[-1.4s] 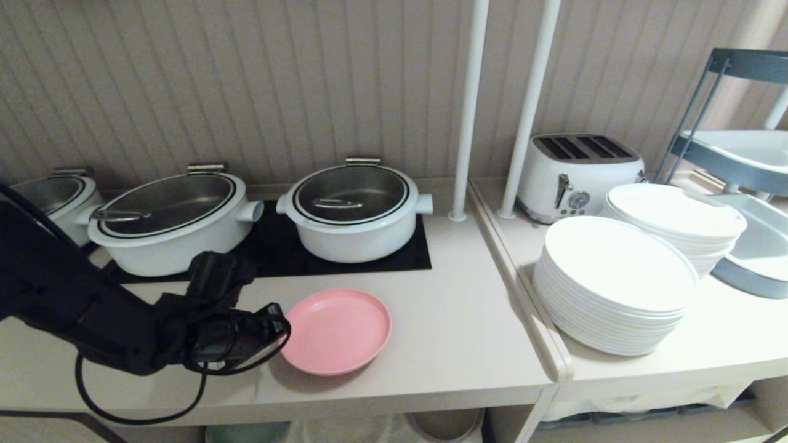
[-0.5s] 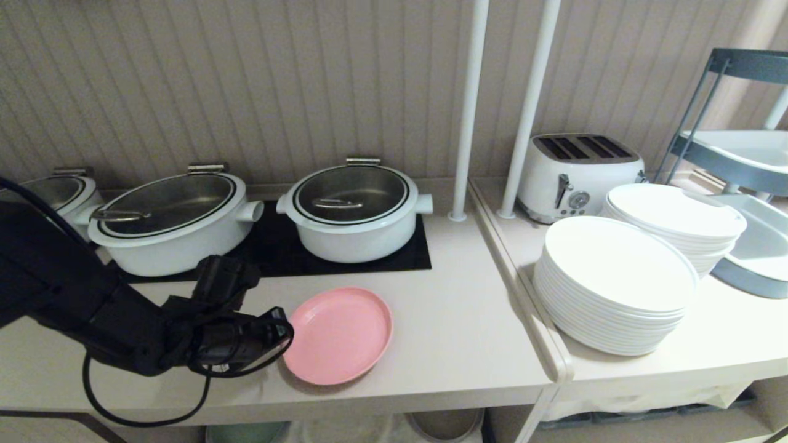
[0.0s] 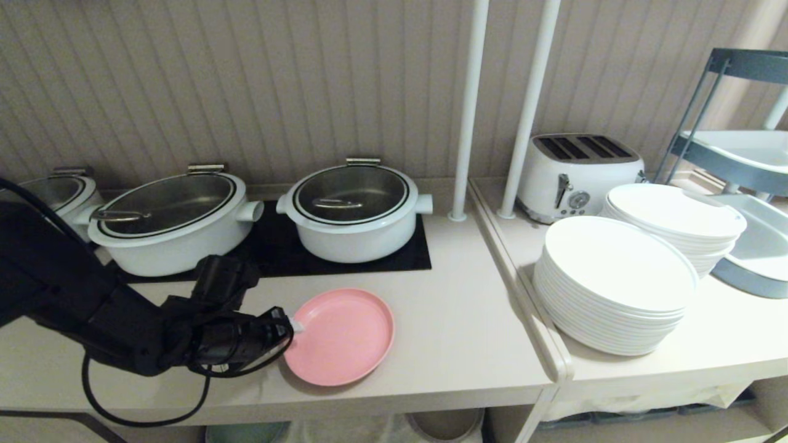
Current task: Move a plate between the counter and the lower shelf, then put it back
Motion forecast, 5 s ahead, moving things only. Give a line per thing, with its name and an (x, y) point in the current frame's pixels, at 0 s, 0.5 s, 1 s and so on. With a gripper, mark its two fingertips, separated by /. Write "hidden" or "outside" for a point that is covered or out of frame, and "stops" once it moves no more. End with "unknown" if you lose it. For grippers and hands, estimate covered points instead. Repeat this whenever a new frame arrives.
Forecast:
robot's left gripper: (269, 353)/(303, 330) (261, 349)/(304, 319) (251, 352)/(298, 319) (248, 342)/(270, 327) (223, 340)/(225, 339) (165, 338)/(168, 338) (95, 398)/(97, 398) outside outside stops

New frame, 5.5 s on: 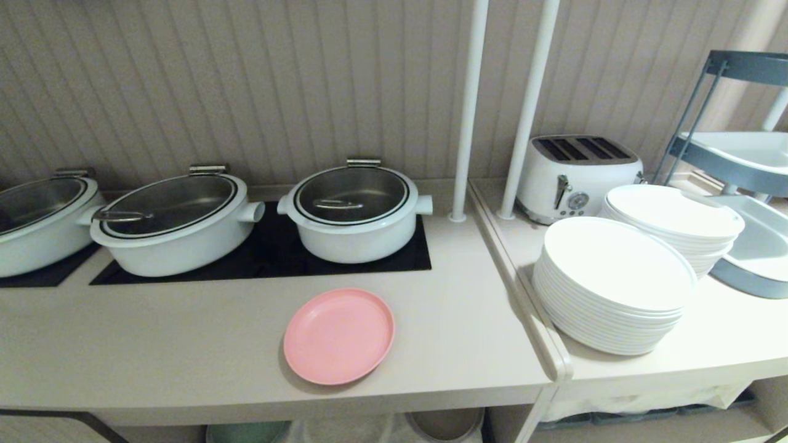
robot's left gripper: outside outside outside outside outside outside outside outside (47, 365)/(49, 366) (119, 349)/(122, 349) (201, 347)/(203, 347)

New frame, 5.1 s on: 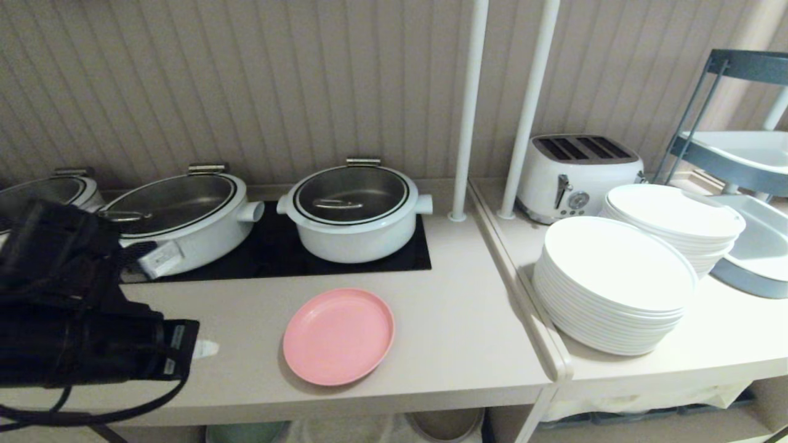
robot's left gripper: (213, 350)/(215, 350) (253, 346)/(255, 346) (278, 336)/(280, 336) (290, 332)/(292, 332) (285, 331)/(304, 328) (277, 326)/(318, 320) (272, 329)/(322, 322) (275, 331)/(326, 324) (274, 330)/(326, 322) (267, 329)/(319, 321) (268, 331)/(319, 323)

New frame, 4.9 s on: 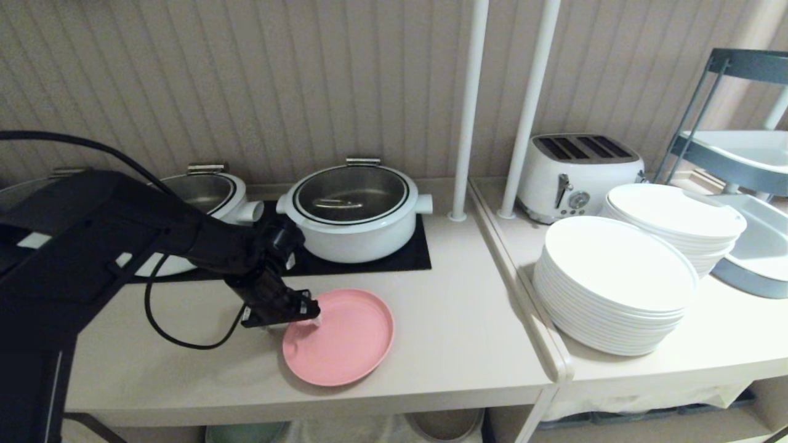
pink plate: (339, 337) (339, 337) (339, 337) (338, 333) (340, 325) (342, 328) (344, 338) (342, 355) (340, 364) (338, 373) (332, 387)
robot's left gripper: (268, 330)/(319, 323) (269, 332)/(320, 325) (275, 331)/(315, 326) (294, 325)/(300, 324) (293, 326)/(299, 325) (293, 325)/(297, 324) (293, 336)/(296, 336) (287, 351)/(290, 351) (282, 361)/(285, 361) (278, 367)/(282, 367) (270, 385)/(273, 383)

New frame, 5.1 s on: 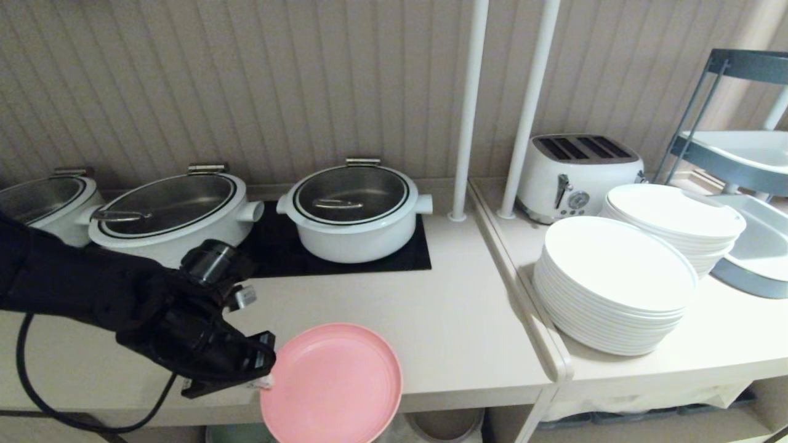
pink plate: (331, 389) (313, 412) (294, 439) (284, 442) (274, 442) stops
robot's left gripper: (267, 386)/(271, 385) (244, 410)/(248, 409) outside outside outside outside stops

